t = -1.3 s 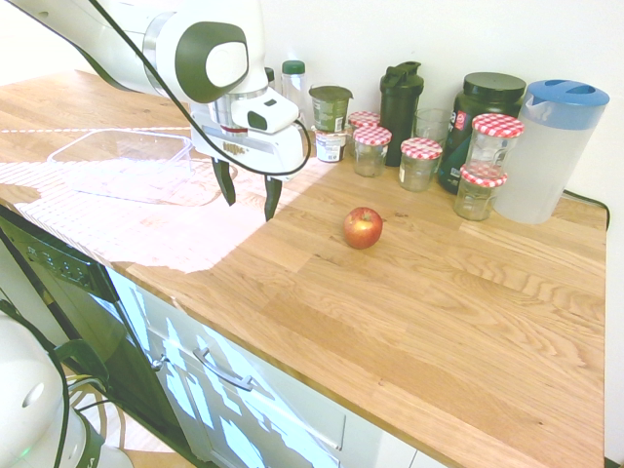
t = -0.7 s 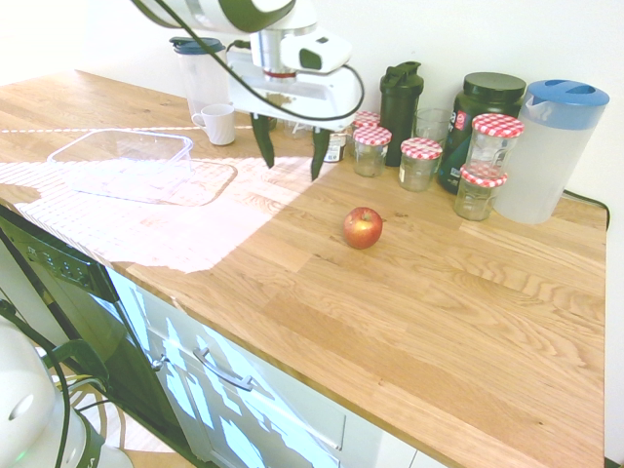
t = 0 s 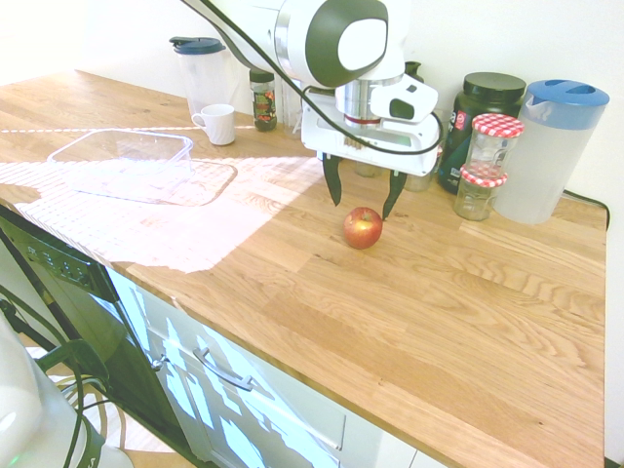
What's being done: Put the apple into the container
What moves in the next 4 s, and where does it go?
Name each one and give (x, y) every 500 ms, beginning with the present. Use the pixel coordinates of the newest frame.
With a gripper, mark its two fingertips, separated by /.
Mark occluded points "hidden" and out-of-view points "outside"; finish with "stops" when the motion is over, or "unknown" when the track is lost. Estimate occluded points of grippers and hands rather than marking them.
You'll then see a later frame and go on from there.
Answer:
red apple: (363, 228) (360, 227) (352, 219) (310, 170) (268, 122) (211, 139) (155, 155) (145, 165) (148, 171)
gripper: (386, 217)/(341, 204) (387, 230)/(344, 215) (378, 235)/(338, 219) (370, 227)/(340, 215) (281, 125)/(251, 117) (161, 121)/(131, 116) (152, 156)/(125, 151) (161, 167)/(134, 163) (167, 152)/(132, 147)

